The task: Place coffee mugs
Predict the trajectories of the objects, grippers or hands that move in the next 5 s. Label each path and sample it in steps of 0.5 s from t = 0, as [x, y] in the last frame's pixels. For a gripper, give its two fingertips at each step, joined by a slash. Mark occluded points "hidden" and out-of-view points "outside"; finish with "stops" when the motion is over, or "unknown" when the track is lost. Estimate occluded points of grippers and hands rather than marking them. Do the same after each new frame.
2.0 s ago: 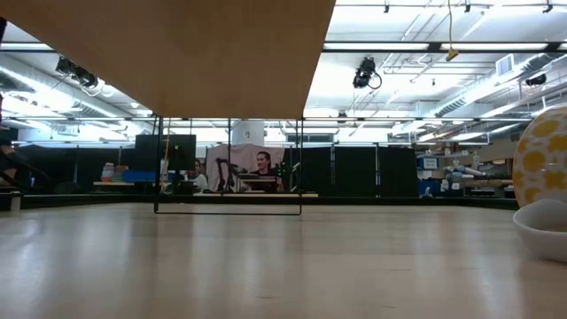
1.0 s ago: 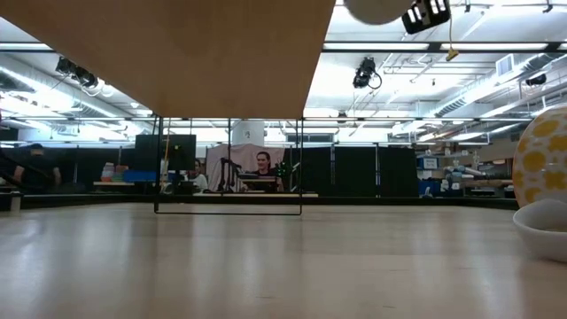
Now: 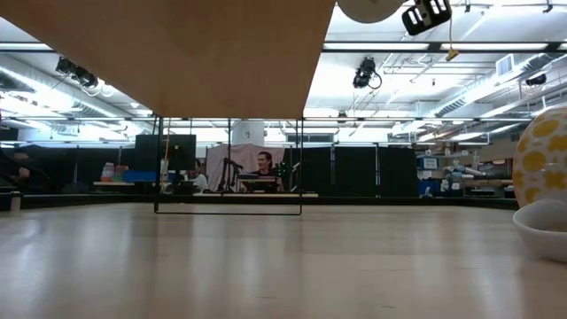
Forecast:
white mug: [371, 1] [371, 0] [370, 0] [365, 2] [360, 5] [359, 6] [357, 9] [365, 6] [368, 1] hidden hidden

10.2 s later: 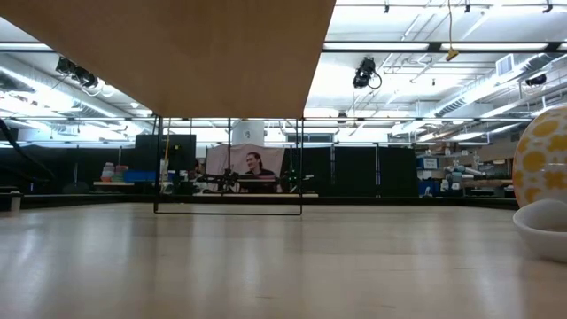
yellow floral mug: [547, 177] [547, 177] [547, 177] [547, 177] [547, 177] [547, 177] [547, 177] [549, 175] [551, 171] [555, 167] [557, 167]
robot's right gripper: outside outside outside outside outside outside outside/[543, 45] outside/[563, 109] outside/[540, 87] [564, 1]/[524, 40] outside

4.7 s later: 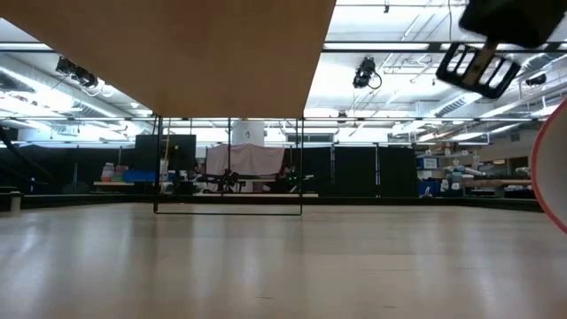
robot's right gripper: outside/[523, 2] outside outside outside outside outside outside [563, 89]/[555, 106] [530, 76]/[526, 92] outside outside

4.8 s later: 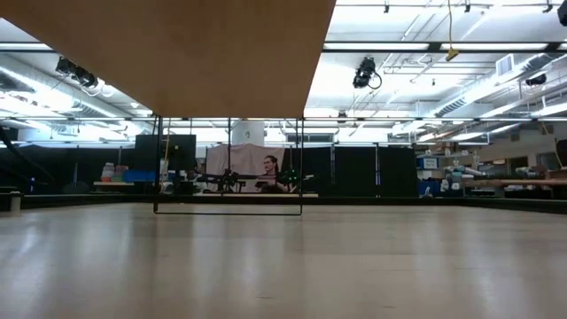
yellow floral mug: hidden hidden hidden hidden hidden hidden hidden [556, 184] [531, 181] [514, 180] [503, 177]
robot's right gripper: outside outside outside outside outside outside outside outside outside [556, 171]/outside [524, 174]/[527, 177]

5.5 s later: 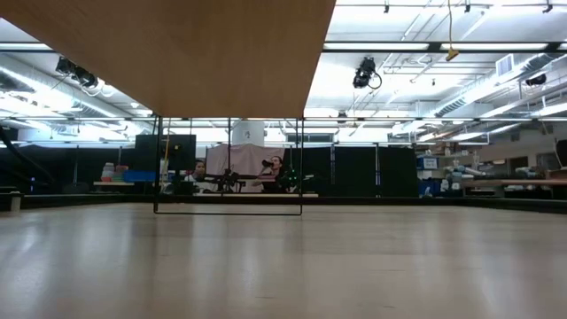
robot's right gripper: outside outside outside outside outside outside [557, 138]/outside [516, 144]/[532, 148] [514, 99]/[529, 107] outside outside

